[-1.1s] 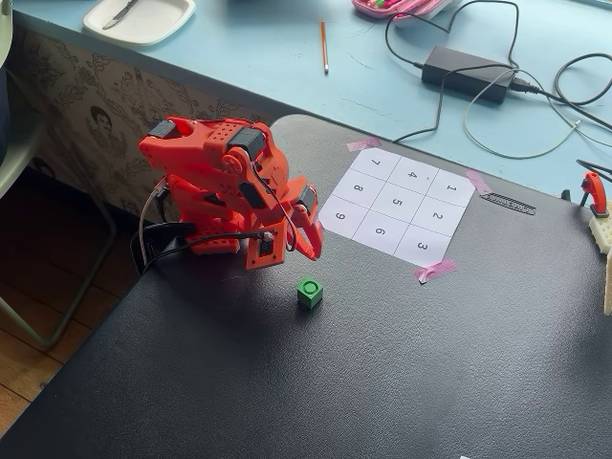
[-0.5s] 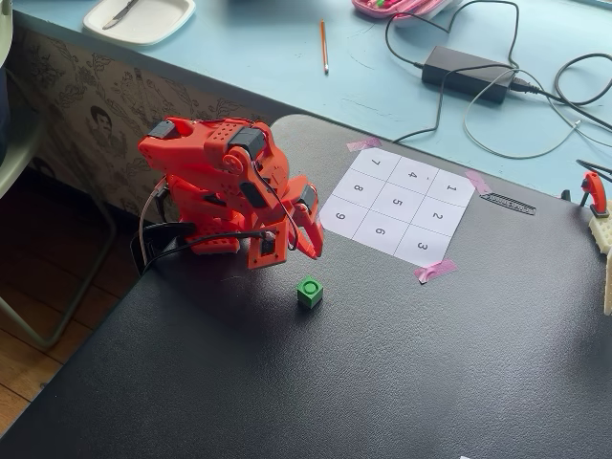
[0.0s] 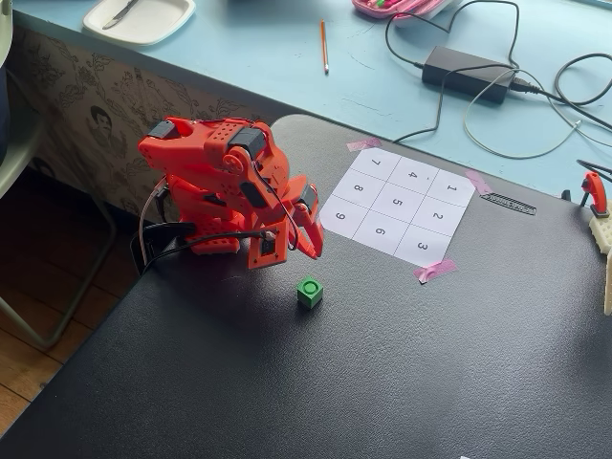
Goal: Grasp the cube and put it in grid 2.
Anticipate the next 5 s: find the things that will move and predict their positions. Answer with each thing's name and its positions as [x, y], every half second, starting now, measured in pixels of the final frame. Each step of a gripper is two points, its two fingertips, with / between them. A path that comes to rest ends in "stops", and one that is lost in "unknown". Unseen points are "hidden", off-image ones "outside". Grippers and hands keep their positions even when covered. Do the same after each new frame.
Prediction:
green cube: [310, 292] [310, 292] [310, 292] [310, 292] [310, 292] [309, 292] [305, 291] [300, 288] hidden [427, 187] hidden
red robot gripper: [316, 259]/[320, 256] [316, 259]/[320, 256] [316, 259]/[320, 256] [309, 255]/[336, 252] [295, 268]/[329, 276] [287, 283]/[323, 300] [289, 290]/[319, 303] [312, 270]/[334, 272] [368, 215]/[391, 214] [406, 193]/[428, 189] [419, 204]/[439, 198]

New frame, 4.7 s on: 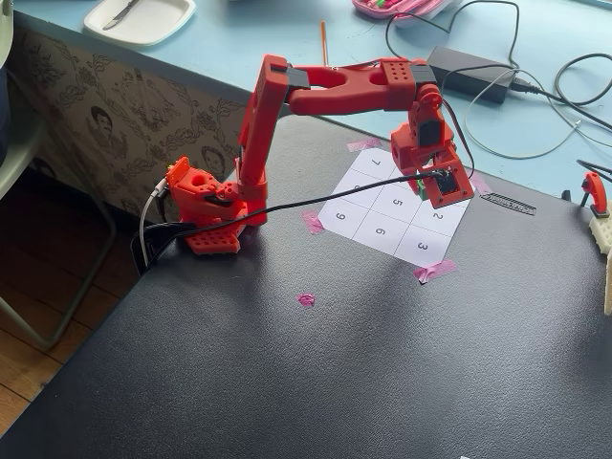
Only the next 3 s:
green cube: [427, 187] hidden [437, 213] stops
red robot gripper: [417, 193]/[438, 187] [420, 212]/[440, 205] [424, 220]/[445, 213] [422, 210]/[454, 202] [398, 196]/[437, 192] [340, 212]/[380, 216] [286, 247]/[327, 254]

